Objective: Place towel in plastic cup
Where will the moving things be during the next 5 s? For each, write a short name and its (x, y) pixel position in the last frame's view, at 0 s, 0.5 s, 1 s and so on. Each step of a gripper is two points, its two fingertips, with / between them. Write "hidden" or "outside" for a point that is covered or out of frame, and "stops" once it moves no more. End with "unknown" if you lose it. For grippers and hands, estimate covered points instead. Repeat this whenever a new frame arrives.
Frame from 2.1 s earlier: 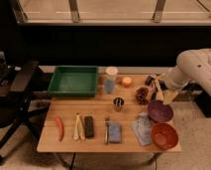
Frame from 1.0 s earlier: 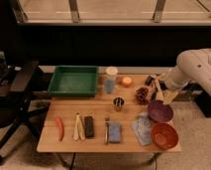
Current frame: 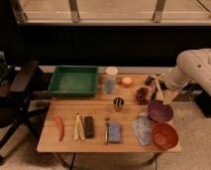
robot's right gripper: (165, 103)/(158, 80) (165, 103)/(158, 81) (157, 111)/(148, 88) (147, 120)/(138, 98) (142, 127)/(136, 106) (140, 133)/(136, 111) (140, 135)/(136, 114) (141, 134)/(137, 113) (143, 135)/(138, 114) (143, 136)/(139, 118) (142, 130)/(140, 124)

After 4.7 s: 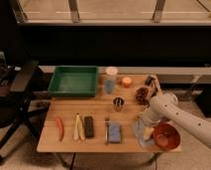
light blue towel: (143, 132) (143, 128) (143, 128) (134, 115) (130, 105) (127, 95) (124, 88) (121, 84) (115, 81) (111, 80) (109, 79)
robot's right gripper: (143, 134)/(139, 121) (142, 127)/(141, 125) (142, 127)/(142, 125) (135, 115)/(135, 114) (136, 115)/(136, 114) (131, 100)/(131, 99) (125, 85)/(124, 84) (125, 85)/(125, 83) (120, 80)/(120, 79) (116, 78)/(115, 77) (113, 78)/(113, 77)

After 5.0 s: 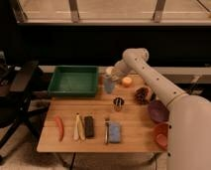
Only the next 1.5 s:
light blue towel: (109, 79) (107, 81) (105, 82) (106, 83)
robot's right gripper: (113, 78)/(113, 77) (109, 87)/(104, 75) (111, 90)/(104, 73) (115, 86)/(108, 69)

